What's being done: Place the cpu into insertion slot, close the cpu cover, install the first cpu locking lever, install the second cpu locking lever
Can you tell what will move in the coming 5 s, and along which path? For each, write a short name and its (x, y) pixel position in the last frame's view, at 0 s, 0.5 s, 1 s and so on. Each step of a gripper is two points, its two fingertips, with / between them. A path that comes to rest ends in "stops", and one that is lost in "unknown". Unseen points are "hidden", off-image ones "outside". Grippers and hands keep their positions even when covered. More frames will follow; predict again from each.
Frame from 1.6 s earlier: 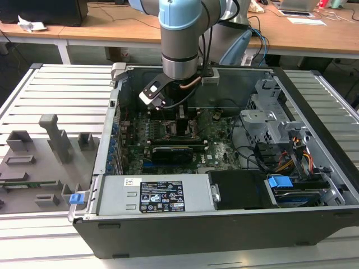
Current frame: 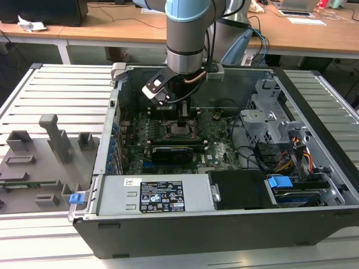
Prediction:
gripper: (182, 128)/(182, 126) (182, 126)/(182, 126) (182, 126)/(182, 126) (182, 123)/(182, 123) (183, 122)/(183, 122) (183, 120)/(183, 120) (183, 118)/(183, 118) (183, 115)/(183, 114) (183, 114)/(183, 114) (184, 115)/(184, 115) (187, 115)/(187, 115)

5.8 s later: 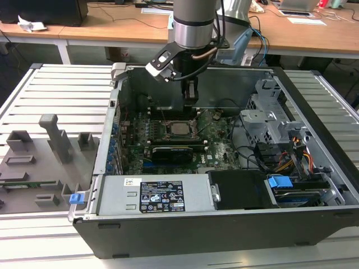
gripper: (187, 112)/(187, 112) (191, 112)/(190, 112) (193, 112)/(193, 112) (196, 112)/(196, 112) (198, 112)/(198, 112) (200, 112)/(200, 112) (201, 112)/(201, 112) (204, 113)/(204, 113) (208, 113)/(208, 113) (209, 113)/(209, 113) (212, 114)/(212, 114)

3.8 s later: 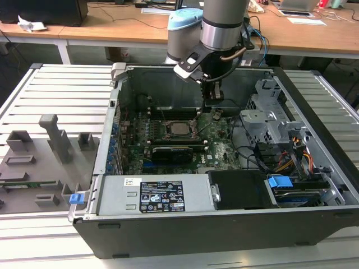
gripper: (207, 113)/(207, 113) (209, 113)/(209, 113) (211, 113)/(211, 113) (213, 114)/(213, 114) (216, 115)/(216, 115) (218, 115)/(218, 115) (219, 116)/(219, 116) (218, 118)/(218, 118) (215, 118)/(214, 118) (213, 118)/(213, 118) (211, 118)/(211, 118)

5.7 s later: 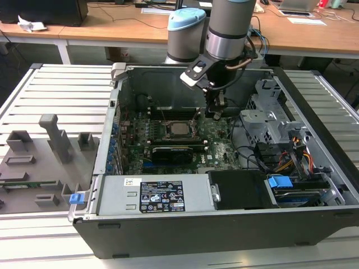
metal CPU cover: (196, 121) (195, 121) (194, 120) (193, 120) (187, 124) (181, 128) stops
gripper: (210, 118)/(209, 118) (208, 118)/(208, 118) (205, 118)/(205, 118) (203, 118)/(203, 118) (201, 118)/(201, 118) (199, 118)/(199, 118) (198, 118)/(198, 118) (194, 118)/(194, 118) (190, 119)/(190, 118) (187, 119)/(187, 118) (185, 119)/(185, 118)

